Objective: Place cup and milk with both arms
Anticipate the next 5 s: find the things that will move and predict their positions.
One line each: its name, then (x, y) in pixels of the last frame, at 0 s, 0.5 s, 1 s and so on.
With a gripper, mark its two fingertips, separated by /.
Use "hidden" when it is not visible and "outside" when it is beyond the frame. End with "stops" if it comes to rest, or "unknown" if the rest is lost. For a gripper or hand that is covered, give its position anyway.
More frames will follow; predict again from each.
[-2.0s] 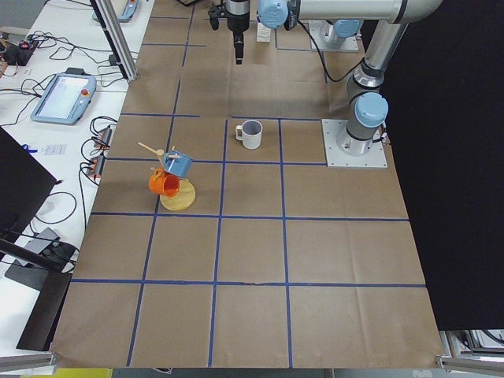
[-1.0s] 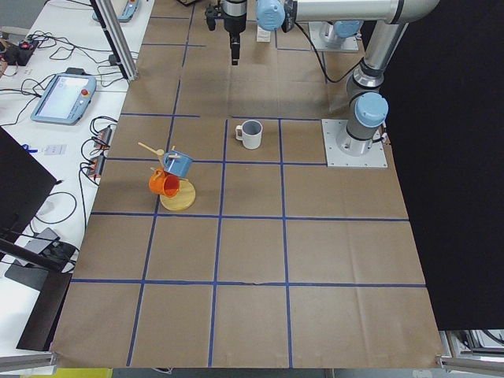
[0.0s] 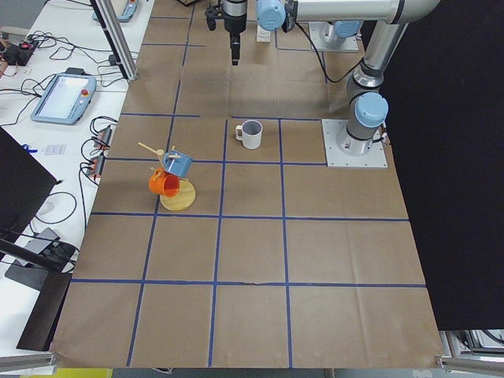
white mug: (250, 134) (250, 134) (250, 134) (250, 134) (250, 134) (250, 134) (250, 134) (249, 134) (245, 132) (229, 114) (218, 96)
robot's left gripper: (235, 65)/(234, 49) (240, 75)/(239, 59) (247, 106)/(247, 90) (249, 131)/(250, 114) (249, 141)/(250, 125) (249, 145)/(250, 129) (250, 147)/(251, 132) (251, 145)/(251, 138) (250, 141)/(250, 140) (231, 118)/(231, 117) (217, 92)/(217, 91)

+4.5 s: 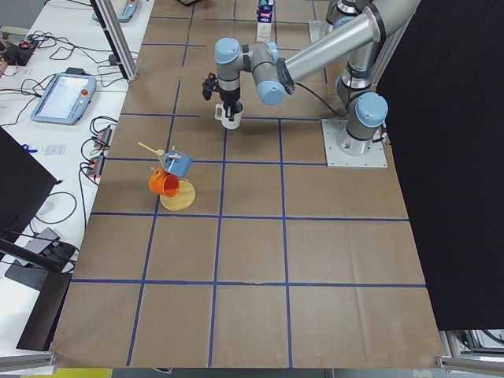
white mug: (230, 115) (218, 97) (206, 79) (197, 65) (198, 66) (199, 69) (200, 70) (201, 72) stops
robot's left gripper: (232, 119)/(232, 119) (218, 93)/(218, 92) (204, 74)/(204, 74) (197, 69)/(198, 68) (198, 69)/(198, 69) (200, 72)/(200, 71) (201, 74)/(201, 73) (201, 76)/(201, 75) (200, 78)/(202, 73) (199, 73)/(203, 62) (207, 60)/(211, 48)

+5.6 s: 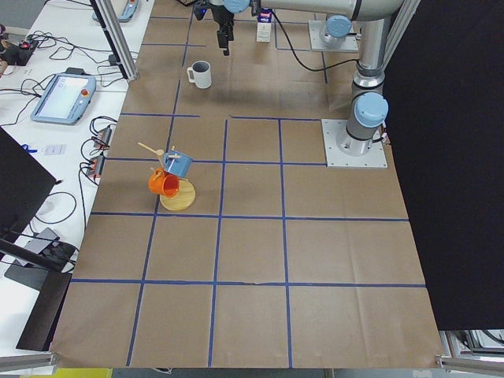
blue and white milk carton: (265, 20) (265, 20) (265, 20) (265, 20) (265, 20) (264, 20) (261, 16) (258, 12) (249, 6) (230, 8) (204, 25)
robot's left gripper: (236, 55)/(240, 41) (247, 53)/(249, 38) (247, 51)/(250, 36) (245, 52)/(248, 37) (246, 54)/(248, 39) (249, 57)/(252, 42) stops
robot's right gripper: outside outside (257, 3)/outside (258, 6)/outside (262, 11)/(263, 1) (263, 13)/(264, 4) (262, 12)/(263, 6) (260, 6)/(261, 2) outside outside (201, 14)/(202, 8)

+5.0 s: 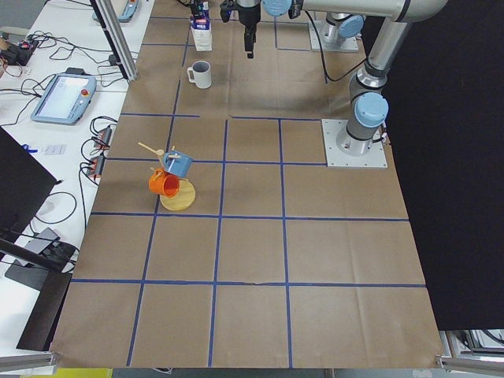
blue and white milk carton: (202, 27) (202, 37) (202, 47) (202, 53) stops
robot's right gripper: (200, 16)/(201, 10) (195, 37)/(196, 31) (197, 46)/(199, 40) (197, 48)/(199, 40) (195, 38)/(199, 26) (206, 15)/(207, 3) outside outside stops

